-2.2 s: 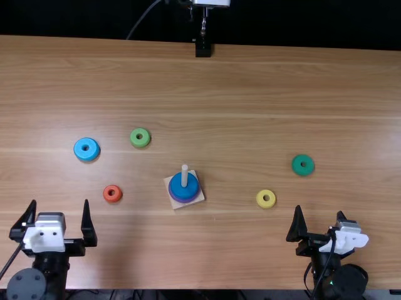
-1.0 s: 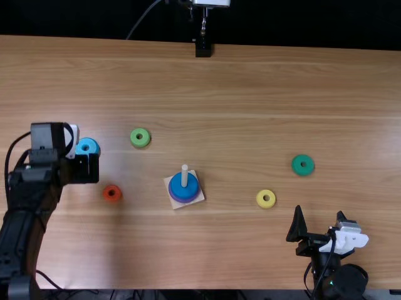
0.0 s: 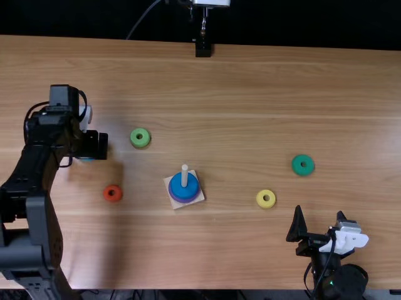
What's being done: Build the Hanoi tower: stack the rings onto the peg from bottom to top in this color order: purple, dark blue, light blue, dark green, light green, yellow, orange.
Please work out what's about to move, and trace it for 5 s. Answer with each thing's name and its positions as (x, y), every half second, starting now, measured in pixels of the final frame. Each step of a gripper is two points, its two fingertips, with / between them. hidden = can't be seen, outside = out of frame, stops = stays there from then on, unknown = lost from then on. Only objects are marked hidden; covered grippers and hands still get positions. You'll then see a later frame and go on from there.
light blue ring: (86, 149) (86, 149) hidden hidden hidden hidden hidden hidden hidden (168, 164) hidden
robot's left gripper: (63, 150)/(100, 150) (67, 152)/(103, 153) (68, 151)/(104, 152) (73, 151)/(103, 152) (76, 147)/(101, 148) (92, 156)/(118, 157) (102, 158)/(129, 166) (119, 152)/(145, 166) (146, 155)/(170, 173) (158, 160)/(180, 179) (165, 157)/(187, 176)

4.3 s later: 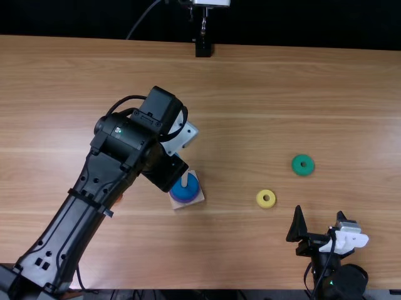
light blue ring: (168, 164) hidden hidden hidden hidden hidden hidden hidden hidden hidden (184, 182)
robot's left gripper: (153, 158)/(176, 177) (162, 161)/(184, 181) (169, 155)/(191, 175) (171, 156)/(192, 176) (173, 158)/(194, 178) (176, 161)/(198, 180) (175, 161)/(197, 180) (169, 158)/(192, 176) (169, 161)/(191, 179) (166, 160)/(193, 182) (166, 150)/(197, 175)

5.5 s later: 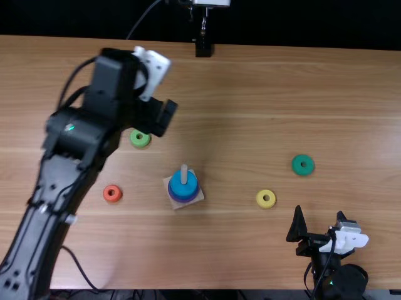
robot's left gripper: (129, 82)/(171, 104) (45, 110)/(97, 117) (40, 174)/(91, 177) (49, 197)/(96, 199) (52, 201)/(97, 203) (53, 203)/(97, 202) (56, 208)/(99, 207) stops
robot's right gripper: (298, 206)/(338, 211) (298, 206)/(338, 211) (298, 206)/(338, 211) (298, 206)/(338, 211) (298, 206)/(338, 211) (298, 206)/(338, 211) (298, 206)/(338, 211) (298, 206)/(338, 211) (298, 206)/(338, 211) (298, 206)/(338, 211) (322, 185)/(371, 189)

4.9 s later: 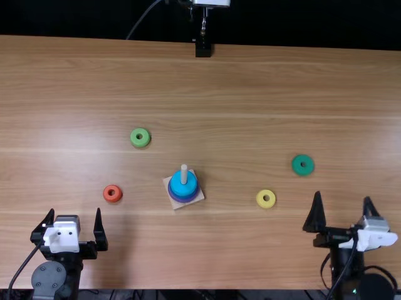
dark green ring: (303, 165) (303, 165) (303, 165) (303, 165) (303, 165) (303, 165) (303, 165) (302, 167) (293, 171) (262, 167) (236, 166)
robot's right gripper: (318, 191)/(365, 195) (316, 161)/(363, 162) (302, 146)/(338, 158) (291, 155)/(325, 167) (289, 148)/(322, 161) (287, 151)/(320, 163) (287, 153)/(319, 165) (293, 156)/(313, 164) (283, 168)/(305, 173) (249, 158)/(274, 158) (206, 156)/(232, 151)

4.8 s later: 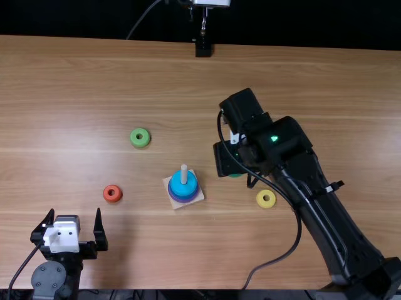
dark green ring: (236, 166) hidden hidden hidden hidden (183, 174) (183, 179) stops
robot's right gripper: (218, 160)/(244, 156) (188, 161)/(214, 153) (174, 156)/(200, 148) (170, 167)/(195, 158) (166, 168)/(191, 158) (165, 170)/(194, 159) (157, 164)/(194, 151) (152, 133)/(193, 122) (215, 101)/(259, 98) (301, 123)/(346, 127) (304, 175)/(351, 172)

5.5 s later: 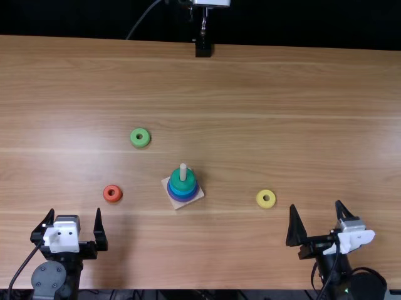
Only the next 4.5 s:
robot's left gripper: (56, 211)/(99, 210) (56, 211)/(99, 210) (56, 211)/(99, 210) (56, 211)/(99, 210) (56, 211)/(99, 210) (56, 211)/(99, 210) (52, 203)/(97, 203) (44, 191)/(92, 191) (60, 168)/(107, 172) (73, 148)/(116, 152)
robot's right gripper: (293, 204)/(336, 199) (290, 210)/(332, 208) (287, 211)/(328, 209) stops

